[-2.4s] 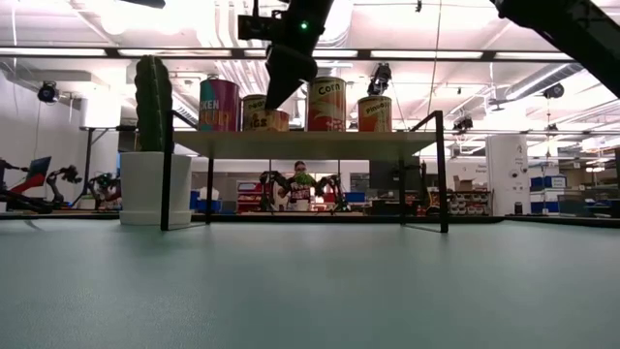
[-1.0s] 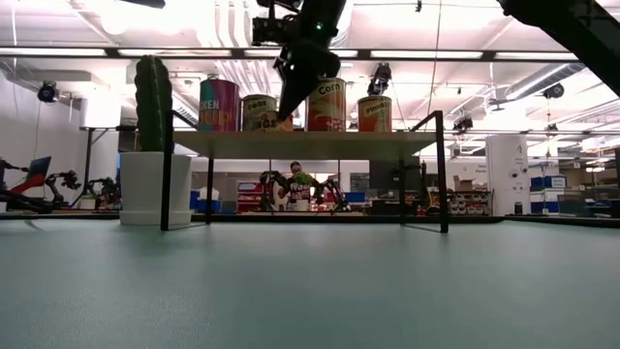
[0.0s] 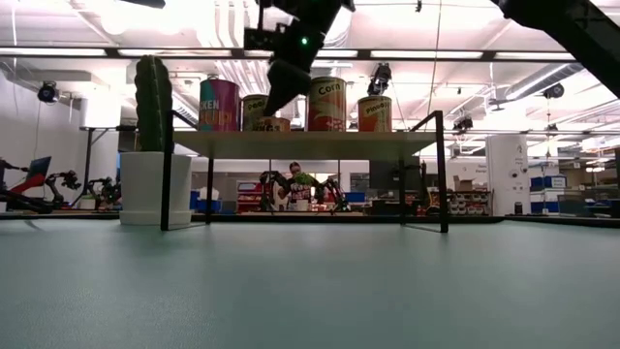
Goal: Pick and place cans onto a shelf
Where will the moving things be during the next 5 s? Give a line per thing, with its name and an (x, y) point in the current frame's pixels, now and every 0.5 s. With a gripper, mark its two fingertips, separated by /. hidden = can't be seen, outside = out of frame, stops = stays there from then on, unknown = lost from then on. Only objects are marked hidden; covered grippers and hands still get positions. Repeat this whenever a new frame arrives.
robot's right gripper: (267, 116)/(267, 116) (275, 123)/(275, 123) (274, 112)/(274, 112) (271, 82)/(271, 82) (268, 17)/(268, 17) (274, 37)/(274, 37) (277, 85)/(277, 85) (275, 96)/(275, 96) (271, 98)/(271, 98) (277, 114)/(277, 114) (272, 101)/(272, 101)

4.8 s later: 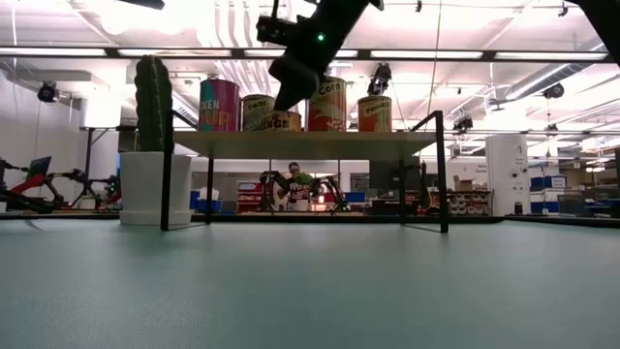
short orange can: (281, 122) (282, 122) (282, 122) (283, 122) (285, 121) (288, 120) (331, 103) (368, 101) (381, 111) (386, 122) (387, 124)
robot's right gripper: (276, 113)/(276, 113) (268, 89)/(270, 87) (270, 119)/(276, 110) (271, 135)/(275, 124) (270, 122)/(272, 117) (280, 115)/(280, 115) (318, 100)/(318, 100) (363, 90)/(363, 90) (379, 116)/(379, 116) (379, 121)/(379, 121) (372, 93)/(374, 95)

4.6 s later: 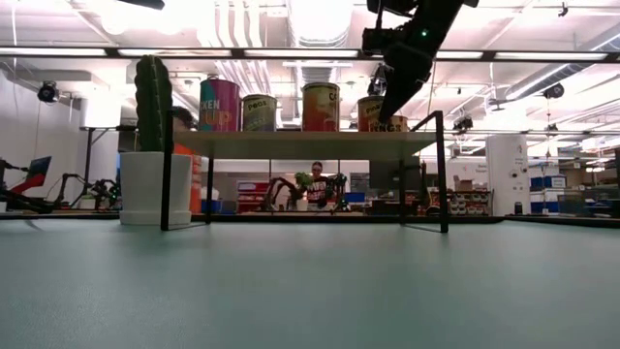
green can: hidden hidden hidden hidden hidden hidden hidden hidden hidden (209, 28) (272, 33)
robot's left gripper: (162, 5)/(162, 5) (162, 5)/(162, 5) (167, 4)/(167, 4) (12, 46)/(12, 46) outside outside outside outside outside (196, 25)/outside (267, 29)/(269, 8)
robot's right gripper: (379, 121)/(379, 121) (368, 81)/(369, 84) (321, 23)/(321, 23) outside outside stops

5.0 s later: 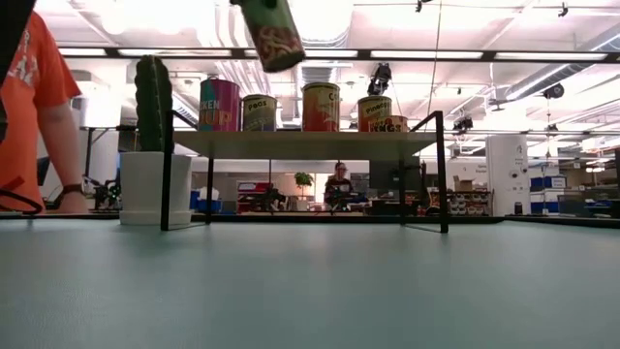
green can: (272, 33) (265, 82) (268, 94) (270, 106) stops
robot's left gripper: (267, 29)/(269, 8) (262, 75)/(268, 65) (266, 94)/(273, 85) (268, 101)/(277, 93) (272, 83)/(279, 73) (282, 43)/(287, 28) outside (219, 39)/(221, 32) (220, 62)/(220, 61) (227, 61)/(227, 61) (212, 53)/(212, 53)
robot's right gripper: outside outside outside outside outside outside outside (360, 3)/(360, 3) (344, 19)/(344, 19) (309, 45)/(309, 45) (302, 29)/(302, 29)

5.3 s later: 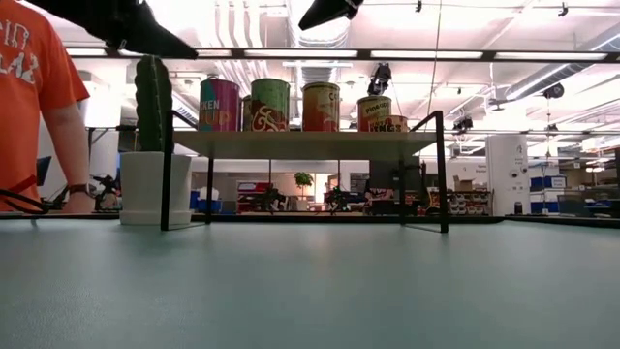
robot's left gripper: (197, 54)/(197, 54) (190, 54)/(190, 54) (192, 53)/(192, 53) (195, 54)/(195, 54) (200, 46)/(200, 46) (217, 45)/(217, 45) (218, 60)/(218, 60) (222, 76)/(222, 76) (215, 82)/(215, 82) (225, 67)/(225, 67) (223, 89)/(223, 89)
robot's right gripper: (299, 27)/(299, 27) (295, 30)/(295, 30) (292, 39)/(292, 39) (292, 40)/(292, 40) (292, 41)/(292, 41) (294, 42)/(294, 42) (296, 45)/(296, 45) stops

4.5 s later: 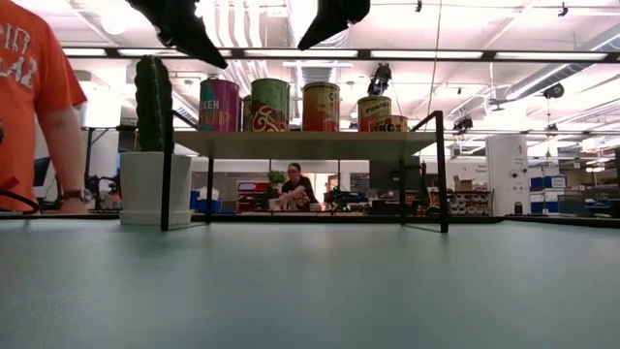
robot's left gripper: (225, 67)/(225, 67) (223, 89)/(223, 89) (215, 88)/(215, 88) (219, 71)/(219, 71) (232, 35)/(232, 35) (212, 2)/(212, 2) (207, 2)/(207, 2) (207, 7)/(207, 7) stops
robot's right gripper: (299, 48)/(299, 48) (299, 48)/(299, 48) (301, 49)/(301, 49) (300, 49)/(300, 49) (299, 48)/(299, 48) (303, 34)/(303, 34) (299, 72)/(299, 72) (298, 92)/(298, 92) (300, 88)/(300, 88) (302, 63)/(302, 63) (302, 61)/(302, 61)

